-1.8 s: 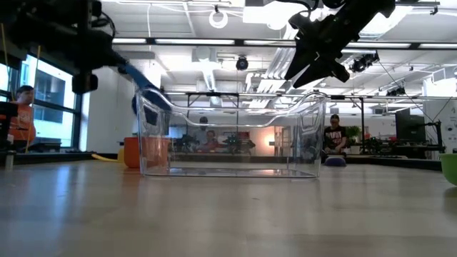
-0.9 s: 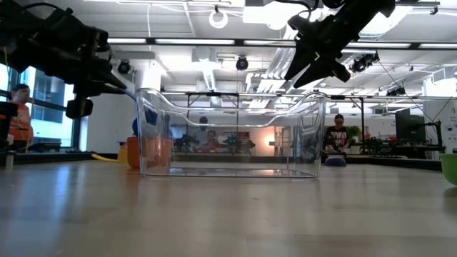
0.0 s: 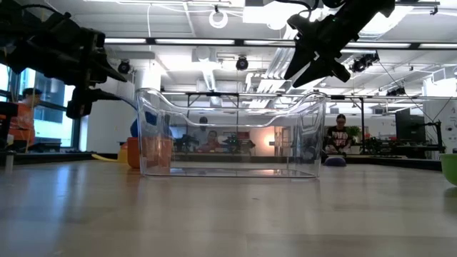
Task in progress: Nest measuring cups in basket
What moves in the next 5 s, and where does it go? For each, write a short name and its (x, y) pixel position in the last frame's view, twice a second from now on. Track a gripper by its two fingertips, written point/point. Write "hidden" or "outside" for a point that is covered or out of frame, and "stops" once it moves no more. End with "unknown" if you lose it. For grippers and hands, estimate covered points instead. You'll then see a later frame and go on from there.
blue measuring cup: (145, 124) (143, 140) (143, 146) stops
orange measuring cup: (149, 153) (149, 153) (149, 153) (149, 153) (149, 153) (149, 153) (144, 152) (139, 152) stops
robot's left gripper: (122, 98)/(126, 82) (121, 95)/(125, 80) (109, 95)/(111, 90) (84, 123)/(84, 123) (110, 149)/(110, 149) (121, 152)/(121, 152) (130, 152)/(130, 152) (136, 147)/(136, 147) (140, 149)/(140, 149) (145, 142)/(145, 142) (137, 141)/(137, 141)
robot's right gripper: (285, 80)/(293, 87) (285, 79)/(293, 86) (285, 80)/(293, 86) (251, 79)/(254, 82) (207, 108)/(207, 108) (178, 137)/(178, 137) (168, 149)/(168, 149) (165, 147)/(165, 147) (166, 152)/(166, 152) (168, 147)/(168, 147) (179, 140)/(179, 140)

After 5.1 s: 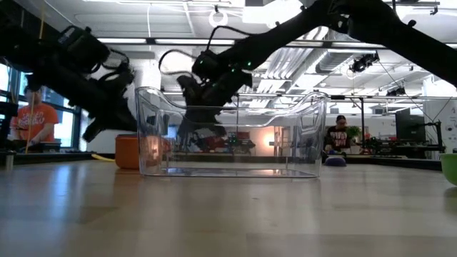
robot's left gripper: (144, 132)/(144, 132) (150, 99)/(151, 98) (118, 113)/(131, 111) (109, 116)/(127, 112) (92, 137)/(112, 137) (94, 149)/(114, 149) (82, 142)/(101, 145) (84, 154)/(104, 155) (98, 158)/(118, 158) (106, 151)/(126, 149) (112, 157)/(131, 151)
robot's right gripper: (180, 135)/(180, 135) (212, 98)/(212, 98) (241, 105)/(241, 105) (270, 95)/(270, 95) stops

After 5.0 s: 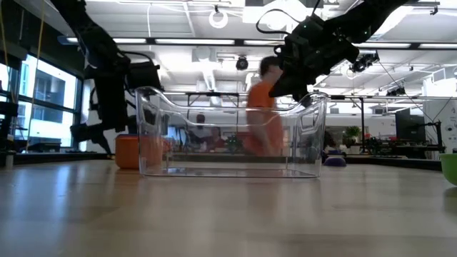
yellow measuring cup: (133, 155) (133, 155) hidden hidden (155, 119) (159, 86) (162, 62) (167, 59) (172, 56) (182, 54) (193, 52)
robot's left gripper: (112, 157)/(131, 151) (106, 160)/(125, 154) (114, 163)/(132, 156) (125, 158)/(126, 158) (127, 123)/(128, 122) (144, 63)/(144, 63) (154, 31)/(154, 31) (135, 40)/(135, 40) (161, 17)/(160, 17) (182, 14)/(182, 15) (184, 11)/(184, 11)
robot's right gripper: (270, 96)/(270, 96) (270, 96)/(270, 96) (270, 96)/(270, 96) (269, 96)/(269, 96) (269, 97)/(269, 97) (258, 83)/(258, 84) (246, 52)/(246, 52) (237, 37)/(237, 37) outside/(233, 15) (210, 26)/(207, 42) (208, 55)/(206, 64)

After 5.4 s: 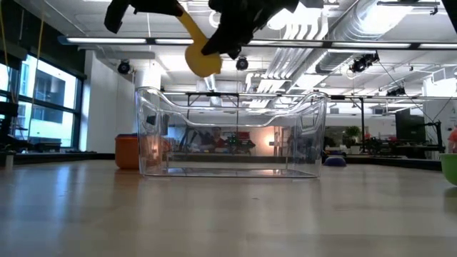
blue measuring cup: (140, 145) (140, 145) (140, 145) (140, 145) (140, 145) (140, 145) (140, 145) (140, 145) (163, 145) (183, 145) (186, 146)
orange measuring cup: (139, 152) (139, 152) (139, 152) (139, 152) (139, 152) (139, 152) (139, 152) (139, 152) (163, 152) (183, 152) (186, 152)
yellow measuring cup: (201, 51) (246, 72) (260, 68) (208, 60) (184, 53) (174, 50) (179, 44) (193, 48) (196, 48) (201, 57) (204, 78)
clear plastic basket: (231, 137) (231, 137) (231, 137) (231, 137) (231, 137) (231, 137) (231, 137) (231, 137) (231, 137) (247, 138) (252, 138)
robot's left gripper: (183, 11)/(183, 12) (168, 32)/(166, 37) (144, 37)/(149, 34) (150, 37)/(152, 38) (169, 40)/(174, 43) (121, 58)/(126, 63) (98, 125)/(98, 124) (111, 149)/(111, 149) (146, 142)/(146, 142) (172, 155)/(172, 155) (158, 133)/(158, 133)
robot's right gripper: (205, 56)/(205, 57) (255, 80)/(255, 80) (263, 68)/(263, 68) (197, 38)/(197, 39) (189, 29)/(189, 29) (169, 35)/(169, 35) (173, 29)/(173, 29) (189, 35)/(189, 35) (189, 34)/(189, 34) (194, 45)/(194, 45) (201, 64)/(201, 64)

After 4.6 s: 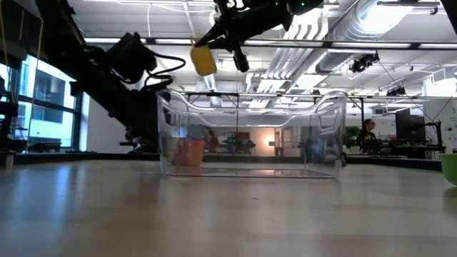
blue measuring cup: (186, 146) (186, 146) (195, 146) stops
orange measuring cup: (186, 152) (186, 152) (195, 152) stops
yellow measuring cup: (203, 59) (205, 82) (198, 127) (198, 142) (199, 145) stops
robot's left gripper: (178, 153)/(178, 153) (155, 122)/(155, 122) (150, 74)/(150, 74) stops
robot's right gripper: (195, 48)/(195, 48) (196, 74)/(196, 74) (181, 124)/(181, 124) (184, 129)/(188, 131) (190, 116)/(204, 122) (266, 111)/(277, 115) (358, 22)/(354, 47) outside/(433, 85) outside/(439, 152) outside/(454, 171) outside

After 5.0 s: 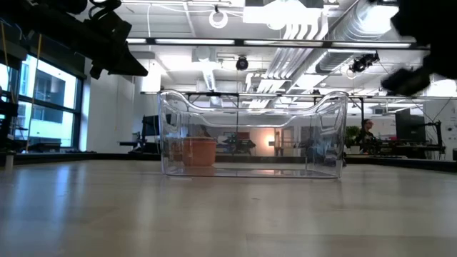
green measuring cup: hidden (318, 10) (237, 79) (205, 119) (207, 130) (207, 141) stops
robot's left gripper: (148, 74)/(148, 74) (154, 63)/(154, 63) (160, 7)/(160, 7) outside outside outside outside (165, 74)/(165, 74) (172, 146)/(172, 146) (179, 154)/(179, 154) (184, 150)/(184, 150)
robot's right gripper: outside (305, 8)/(304, 8) (209, 78)/(209, 78) (200, 117)/(200, 117) (199, 123)/(198, 123) (201, 125)/(196, 122) (207, 105)/(204, 102) (230, 128)/(230, 128) (220, 136)/(220, 136) (221, 148)/(221, 148) (198, 142)/(198, 142)

